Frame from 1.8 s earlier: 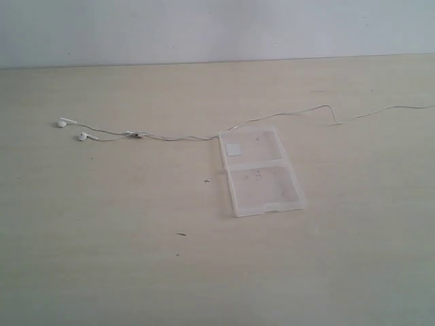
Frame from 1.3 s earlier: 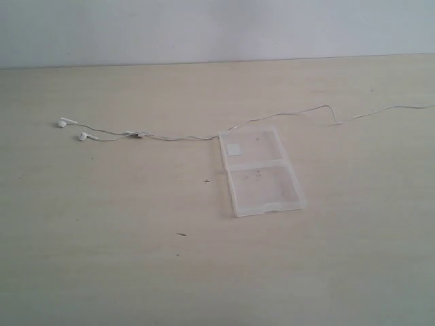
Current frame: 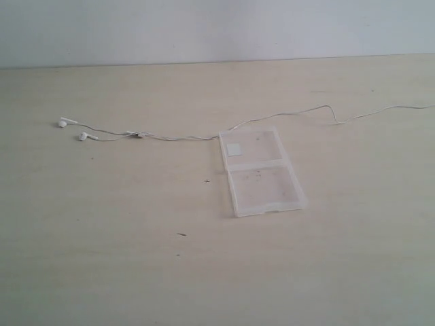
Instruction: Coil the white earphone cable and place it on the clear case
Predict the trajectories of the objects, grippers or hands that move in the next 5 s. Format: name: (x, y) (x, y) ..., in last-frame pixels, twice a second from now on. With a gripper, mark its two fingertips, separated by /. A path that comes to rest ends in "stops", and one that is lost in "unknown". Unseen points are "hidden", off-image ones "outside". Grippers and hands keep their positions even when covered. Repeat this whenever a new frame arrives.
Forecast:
white earphone cable: (230, 129) (230, 129) (230, 129) (230, 129) (230, 129) (230, 129) (230, 129) (231, 128) (237, 114) (254, 87) (271, 78)
robot's right gripper: outside outside (360, 71)/(370, 51) (322, 111)/(331, 88) (322, 123)/(329, 101) (314, 120)/(318, 105) (314, 114)/(316, 104) (314, 112)/(316, 105) (320, 92)/(320, 92) (333, 22)/(333, 21) outside

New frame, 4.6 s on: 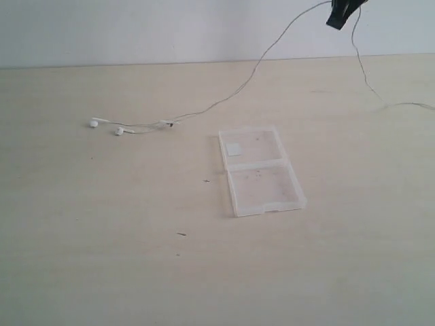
white earphone cable: (258, 81) (274, 77) (306, 93) (333, 109) (328, 105) (323, 101) (311, 103) (297, 106) (295, 107) stops
robot's left gripper: outside outside outside outside outside outside outside outside outside (135, 49)/(160, 74) (273, 40)/(311, 69)
robot's right gripper: (340, 5)/(340, 5) outside outside outside outside outside outside outside outside outside outside

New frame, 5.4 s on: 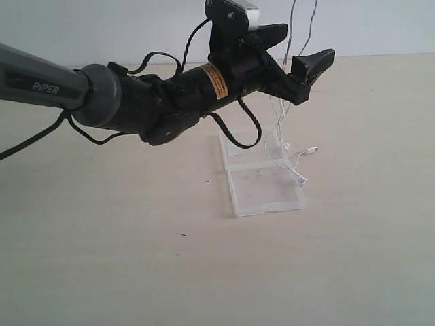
white earphone cable: (290, 107) (290, 107) (288, 109) (295, 107) (296, 107) (296, 107) (295, 107) (295, 107) (293, 107) (295, 103) (299, 95)
robot's left gripper: (290, 32)/(333, 57) (298, 41)/(331, 55) (312, 51)/(312, 52) (292, 45)/(322, 60) (288, 49)/(323, 67) (303, 51)/(339, 70) (303, 51)/(339, 70) (302, 62)/(337, 79) (308, 63)/(326, 71) (315, 69)/(316, 69) (306, 64)/(306, 64)

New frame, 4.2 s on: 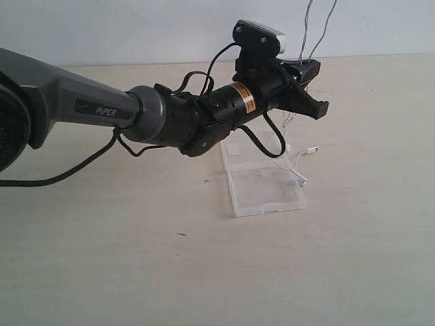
white earphone cable: (293, 107) (297, 99) (301, 91) (300, 76) (297, 70) (296, 76) (288, 80) (279, 81) (277, 79) (261, 68) (257, 65)
robot's left gripper: (315, 66)/(318, 68) (315, 72)/(315, 73) (303, 61)/(304, 62) (292, 31)/(292, 32) (284, 8)/(285, 9) outside outside outside outside outside outside
robot's right gripper: outside outside outside outside (414, 14)/(416, 14) (399, 3)/outside outside outside (331, 46)/(379, 37) (311, 35)/(360, 19) (273, 77)/(317, 58)

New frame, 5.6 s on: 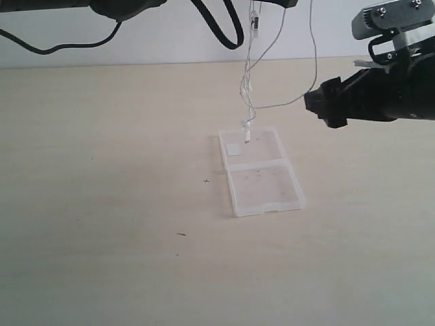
white earphone cable: (262, 65) (261, 65) (260, 65) (259, 65) (266, 66) (273, 64) (277, 62) (270, 60) (273, 61) (273, 61) (279, 62)
robot's right gripper: (306, 104)/(354, 90) (428, 30)/outside (359, 44)/(411, 50) (354, 94)/(409, 93) (302, 95)/(348, 74) (287, 64)/(339, 41) (255, 79)/(298, 56) (244, 74)/(283, 54) (248, 60)/(276, 47) (253, 59)/(268, 53) (264, 67)/(265, 67)

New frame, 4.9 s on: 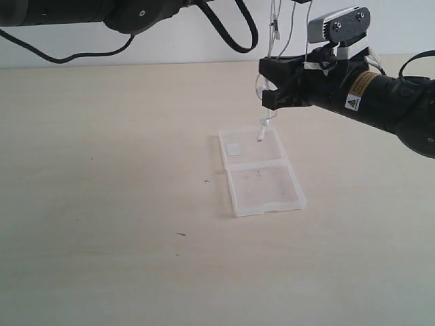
white earphone cable: (277, 62) (288, 56) (306, 53) (295, 52) (284, 52) (302, 41) (372, 34) (346, 53) (305, 86) (268, 114) (268, 113)
robot's left gripper: outside outside outside outside outside/(236, 4) outside/(205, 14) outside/(202, 18) (178, 4)/(191, 23) (166, 24)/(179, 42) outside/(170, 17) (154, 1)/(171, 18)
robot's right gripper: (263, 65)/(264, 64) (274, 56)/(275, 56) (293, 49)/(294, 49) (288, 39)/(289, 38) (288, 48)/(290, 47) (281, 37)/(282, 37) outside (349, 43)/(351, 43) (311, 62)/(312, 62) (276, 91)/(277, 91) (269, 94)/(270, 93)

